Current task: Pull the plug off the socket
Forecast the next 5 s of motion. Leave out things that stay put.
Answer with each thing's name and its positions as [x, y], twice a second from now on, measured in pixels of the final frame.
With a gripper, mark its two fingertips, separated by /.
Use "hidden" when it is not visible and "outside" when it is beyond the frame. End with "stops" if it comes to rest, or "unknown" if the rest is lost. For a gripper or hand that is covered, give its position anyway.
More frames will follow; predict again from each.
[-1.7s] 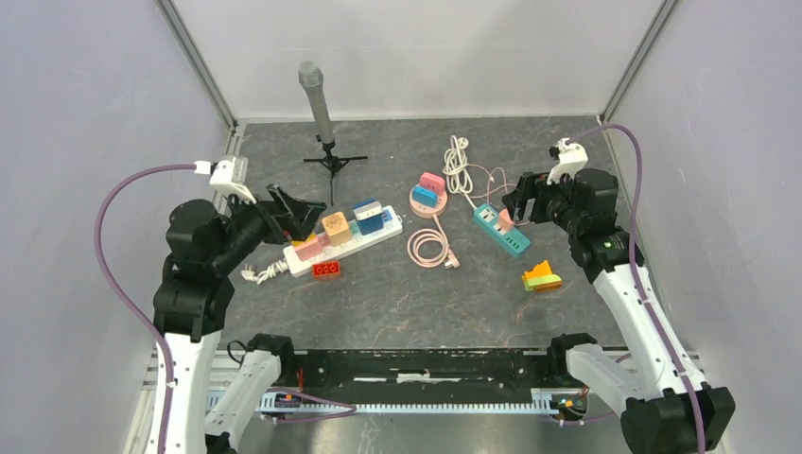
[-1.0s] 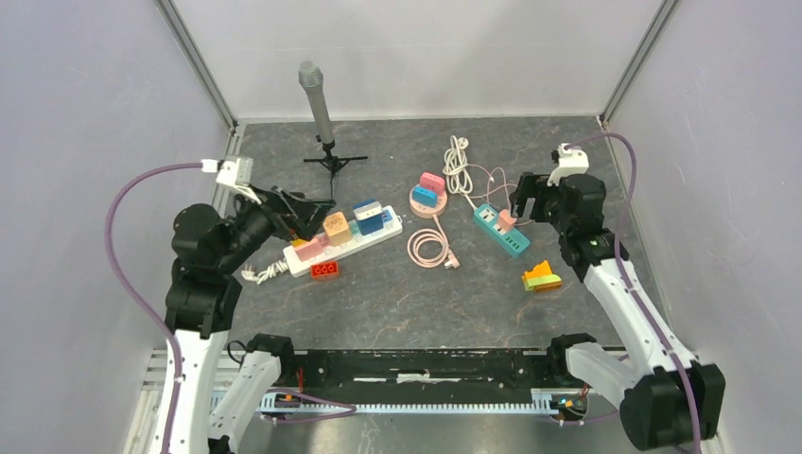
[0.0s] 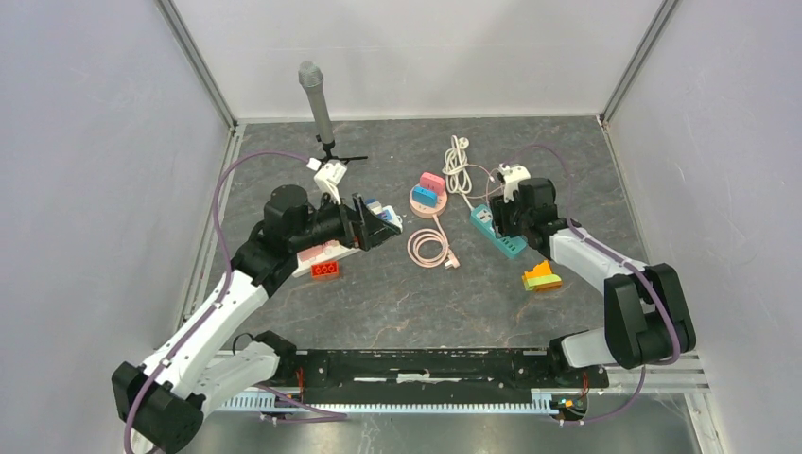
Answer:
salmon charger plug with thin cable: hidden hidden hidden hidden [489, 230] [487, 231] [487, 231] hidden hidden [538, 233] hidden
robot's left gripper: [378, 223]/[399, 229] [406, 231]/[432, 229] [443, 220]/[460, 215] [459, 220]/[473, 217] [463, 228]/[476, 225] [465, 229]/[477, 226] [468, 229]/[477, 227] [468, 230]/[478, 228] [471, 226]/[493, 226] [434, 173]/[468, 178] [382, 182]/[421, 188]
robot's right gripper: [492, 224]/[509, 219] [476, 234]/[503, 230] [484, 231]/[501, 227] [484, 224]/[501, 219] [483, 227]/[492, 224] [483, 227]/[491, 224] [483, 228]/[492, 226] [492, 200]/[501, 198] [523, 205]/[533, 206] [528, 231]/[537, 233] [528, 233]/[554, 240]

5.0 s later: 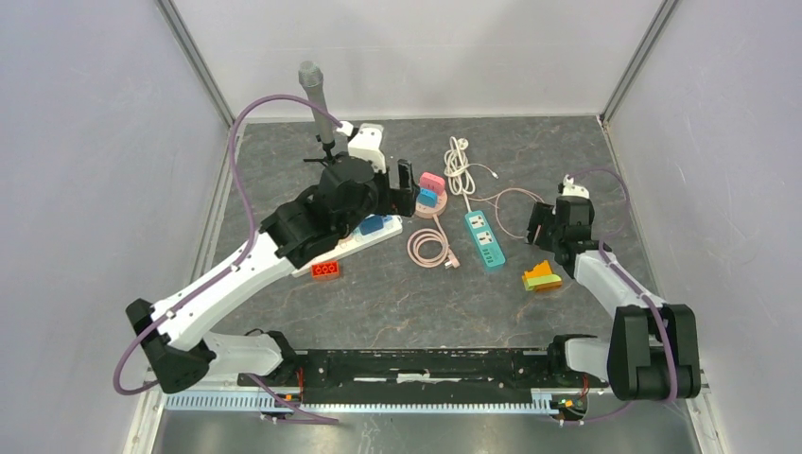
teal power strip: [485, 240] [485, 240] [489, 240] [493, 237] [498, 235] [501, 233] [501, 233] hidden hidden hidden [501, 233]
round pink socket: [429, 202] [429, 202] [429, 202] [429, 202] [429, 202] [429, 202] [429, 204] [435, 225] [445, 244] [452, 248] [454, 251]
pink plug: [432, 183] [432, 183] [432, 183] [432, 183] [432, 183] [432, 183] [433, 185] [442, 206] [454, 226] [461, 231] [464, 233]
blue plug: [425, 196] [425, 196] [425, 196] [425, 196] [425, 196] [425, 196] [425, 198] [430, 218] [440, 235] [447, 240] [449, 243]
robot's left gripper: [379, 181]/[418, 188] [352, 197]/[391, 203] [341, 220]/[378, 225] [343, 233]/[380, 238] [338, 236]/[375, 241] [357, 234]/[393, 238] [362, 235]/[398, 237] [366, 235]/[402, 236] [395, 242]/[428, 242] [411, 247]/[442, 247] [423, 252]/[448, 251]
robot's right gripper: [529, 232]/[555, 239] [485, 213]/[506, 215] [459, 238]/[476, 242] [460, 232]/[479, 234] [417, 176]/[440, 169] [432, 175]/[449, 166] [430, 187]/[436, 181] [441, 207]/[444, 204] [460, 236]/[465, 233] stops

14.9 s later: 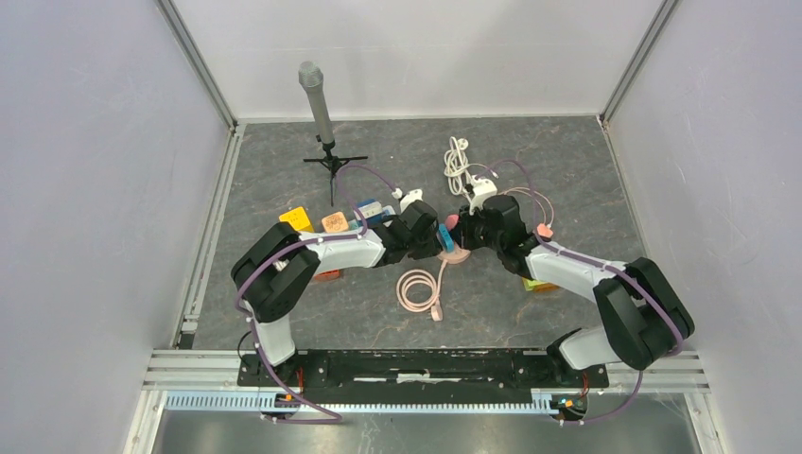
pink plug: [456, 226] [464, 223] [477, 236] [491, 266] [494, 277] stops
robot's left gripper: [432, 252]/[438, 251] [432, 250]/[438, 249] [419, 256]/[432, 255] [404, 253]/[422, 253] [403, 242]/[425, 243] [400, 235]/[426, 236] [415, 226]/[435, 227] [421, 242]/[434, 242] [428, 240]/[439, 240] [430, 247]/[439, 247] [433, 247]/[439, 247]
robot's right gripper: [451, 233]/[455, 232] [455, 235]/[459, 233] [475, 240]/[480, 239] [493, 273]/[497, 272] [472, 274]/[496, 270] [447, 243]/[469, 237] [441, 236]/[455, 231] stops

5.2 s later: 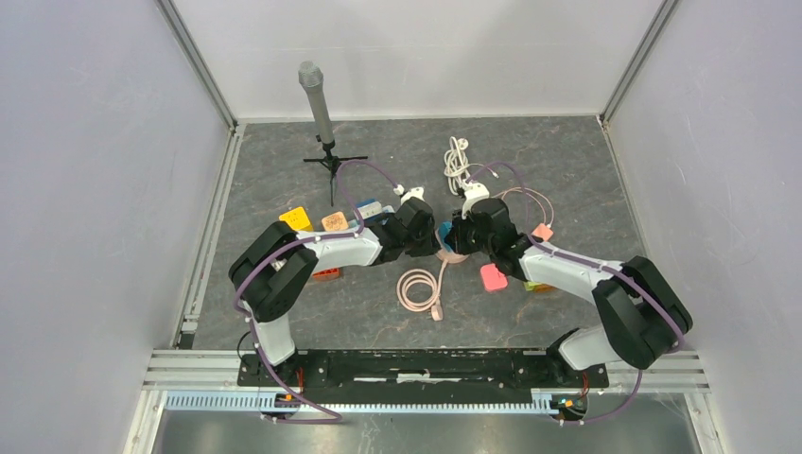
blue plug: [447, 236] [450, 235] [449, 235] [449, 235] [450, 235] [450, 234] [450, 233] [452, 234] [453, 233] [454, 231] [457, 214]
robot's right gripper: [448, 238]/[451, 237] [449, 237]/[453, 236] [449, 237]/[453, 236] [449, 237]/[453, 236] [450, 237]/[453, 236] [444, 234]/[455, 229] [445, 232]/[451, 230] [450, 232]/[453, 231] [450, 233]/[454, 232] [449, 228]/[452, 228] [457, 211]/[460, 210]

